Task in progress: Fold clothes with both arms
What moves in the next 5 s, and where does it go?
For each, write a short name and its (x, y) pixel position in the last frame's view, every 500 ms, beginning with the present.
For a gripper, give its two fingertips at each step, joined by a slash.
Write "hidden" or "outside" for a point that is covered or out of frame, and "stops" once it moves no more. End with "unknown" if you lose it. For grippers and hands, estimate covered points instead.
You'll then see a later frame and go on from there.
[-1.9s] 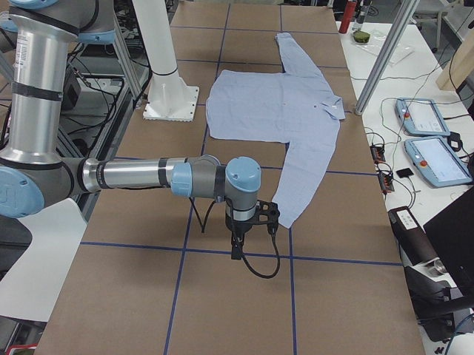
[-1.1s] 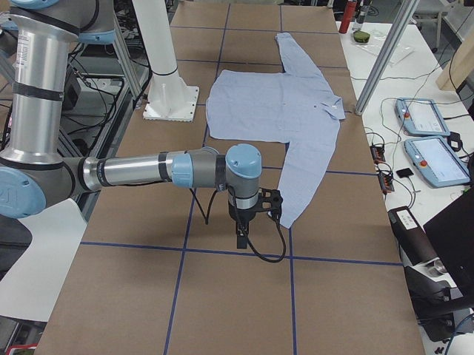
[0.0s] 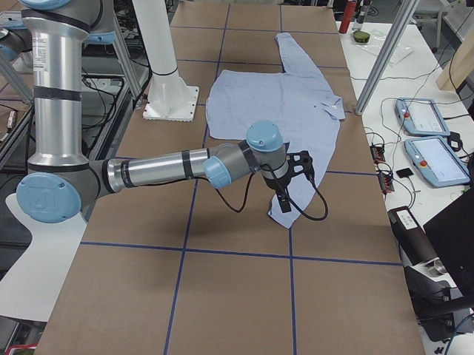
light blue long-sleeved shirt: (283, 119) (283, 119) (283, 119) (283, 119) (283, 119) (283, 119) (282, 119) (281, 116) (280, 111) (279, 106) (278, 104)
robot's right gripper: (282, 187)/(288, 210) (286, 183)/(286, 203) (285, 195)/(282, 214) (280, 200)/(277, 217) (277, 203)/(274, 218) (277, 207)/(274, 220) (276, 211)/(274, 217) (277, 208)/(277, 208) (301, 160)/(301, 161) (314, 101)/(314, 102) (306, 83)/(306, 84)

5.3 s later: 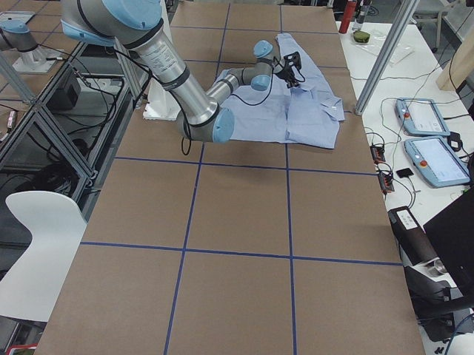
robot's left gripper: outside outside outside outside (288, 7)/(283, 14) (288, 22)/(284, 28) (283, 33)/(280, 38) (281, 35)/(279, 39) (280, 37)/(279, 39) stops
robot's right gripper: (297, 85)/(297, 85) (288, 80)/(288, 82) (295, 71)/(294, 79) (319, 81)/(321, 92) (324, 109)/(332, 123) (315, 123)/(324, 140) stops

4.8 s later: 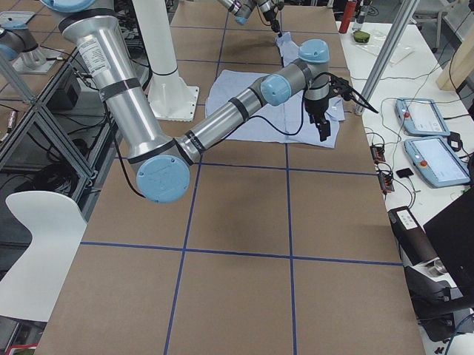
robot's left gripper: (281, 38)/(281, 39) (290, 40)/(290, 40) (303, 47)/(303, 47) (302, 64)/(302, 64) (292, 82)/(292, 82) (281, 96)/(281, 96) (274, 100)/(271, 103) (268, 86)/(260, 92) (259, 68)/(250, 73) (244, 58)/(239, 63) (234, 64)/(231, 69)
robot's right gripper: (313, 124)/(323, 140) (313, 125)/(322, 141) (313, 125)/(322, 142) (313, 125)/(322, 142) (313, 126)/(322, 143) (312, 126)/(322, 143) (310, 122)/(318, 139) (285, 105)/(287, 120) (246, 103)/(244, 118) (228, 118)/(225, 133) (226, 120)/(223, 136)

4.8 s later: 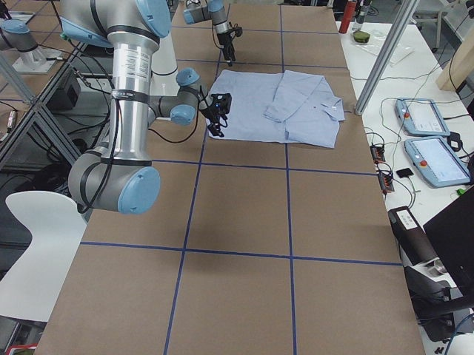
robot's left gripper: (235, 63)/(231, 67) (233, 67)/(231, 73) (230, 70)/(228, 75) (228, 72)/(226, 76) (228, 71)/(226, 75) (228, 71)/(226, 75) (227, 72)/(225, 76) (226, 73)/(225, 73) (225, 68)/(224, 68) stops
robot's right gripper: (226, 120)/(223, 136) (226, 120)/(223, 136) (226, 121)/(223, 136) (226, 121)/(223, 136) (226, 121)/(222, 137) (225, 121)/(222, 137) (225, 121)/(222, 137) (225, 121)/(222, 137) (225, 121)/(221, 137) (222, 122)/(216, 136) (218, 116)/(210, 128)

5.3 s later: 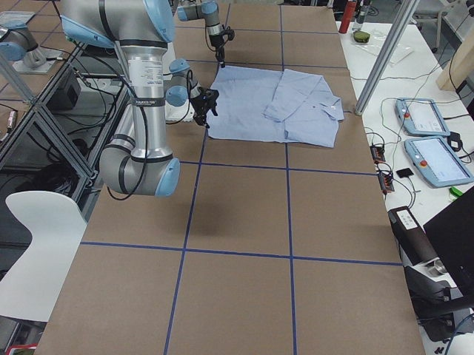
light blue long-sleeved shirt: (273, 106) (273, 106) (273, 106) (273, 106) (273, 106) (272, 106) (272, 106) (270, 105) (264, 101) (258, 98) (263, 100)
robot's left gripper: (224, 69)/(224, 69) (223, 69)/(223, 69) (223, 69)/(223, 69) (223, 69)/(223, 69) (223, 69)/(223, 69) (223, 68)/(223, 68) (223, 67)/(223, 68) (222, 66)/(222, 66) (213, 48)/(213, 48) (214, 37)/(214, 37) (241, 44)/(241, 44)
robot's right gripper: (216, 117)/(209, 128) (215, 122)/(208, 132) (213, 128)/(208, 135) (212, 131)/(208, 138) (212, 132)/(209, 139) (212, 132)/(208, 139) (211, 135)/(209, 137) (213, 128)/(213, 128) (205, 99)/(205, 100) (210, 91)/(210, 91) (240, 95)/(240, 95)

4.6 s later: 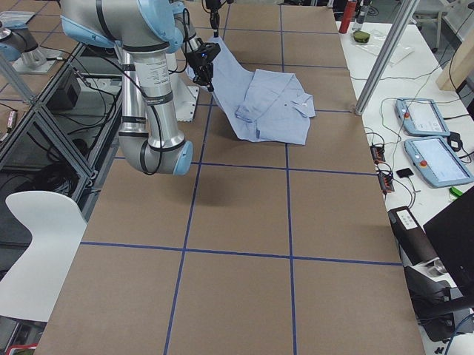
light blue long-sleeved shirt: (257, 98) (264, 101) (270, 103) (277, 106) (281, 106) (283, 106) stops
robot's left gripper: (217, 38)/(217, 38) (246, 44)/(246, 44) (273, 50)/(273, 50) (290, 59)/(290, 59) (298, 53)/(298, 54) (300, 58)/(300, 58) (298, 61)/(297, 65) (282, 54)/(277, 61) (261, 64)/(256, 70) (258, 67)/(254, 74) (258, 69)/(254, 76)
robot's right gripper: (212, 91)/(212, 91) (245, 96)/(245, 96) (281, 105)/(281, 105) (302, 112)/(302, 112) (316, 100)/(316, 101) (309, 120)/(309, 120) (305, 121)/(304, 126) (307, 111)/(305, 125) stops

